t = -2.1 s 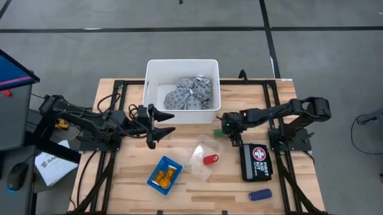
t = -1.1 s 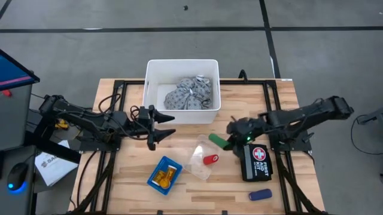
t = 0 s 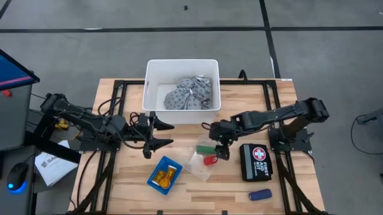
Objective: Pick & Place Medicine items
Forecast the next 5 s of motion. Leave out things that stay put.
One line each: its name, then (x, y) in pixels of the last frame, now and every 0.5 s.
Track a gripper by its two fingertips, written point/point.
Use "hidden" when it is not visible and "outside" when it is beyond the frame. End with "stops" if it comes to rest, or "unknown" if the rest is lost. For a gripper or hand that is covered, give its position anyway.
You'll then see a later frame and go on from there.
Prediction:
dark blue bandage roll: (260, 195) (260, 195) hidden hidden hidden hidden (232, 193) (222, 186) (210, 177) (198, 168) (197, 165)
robot's left gripper: (174, 127)/(174, 140) (173, 133)/(171, 146) (173, 134)/(171, 147) (173, 134)/(171, 147) (173, 135)/(171, 147) (173, 134)/(171, 147) (173, 135)/(171, 147) (173, 137)/(170, 149) (172, 140)/(169, 153) (172, 140)/(169, 153) (152, 114)/(152, 126)
robot's right gripper: (215, 151)/(216, 142) (238, 179)/(239, 169) (255, 207)/(254, 196) (257, 205)/(257, 194) (257, 199)/(257, 189) (256, 202)/(256, 194) (238, 207)/(237, 202) (199, 165)/(199, 160) (194, 164)/(196, 159) (195, 165)/(196, 157) (202, 152)/(204, 144)

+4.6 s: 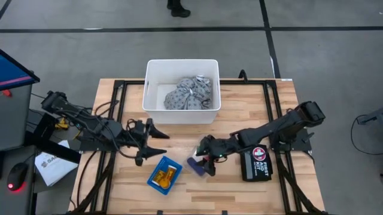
robot's left gripper: (170, 138)/(168, 150) (153, 111)/(153, 122) (145, 98)/(145, 105) (142, 112)/(142, 115) (145, 117)/(145, 118) (150, 123)/(150, 123) (151, 127)/(151, 127) (153, 128)/(153, 128) stops
robot's right gripper: (195, 164)/(197, 156) (204, 147)/(206, 139) (205, 138)/(208, 130) (205, 136)/(207, 129) (204, 137)/(207, 131) (204, 137)/(207, 131) (204, 136)/(207, 131) (201, 131)/(204, 124) (201, 128)/(201, 121) (226, 131)/(225, 125) (237, 135)/(235, 129)

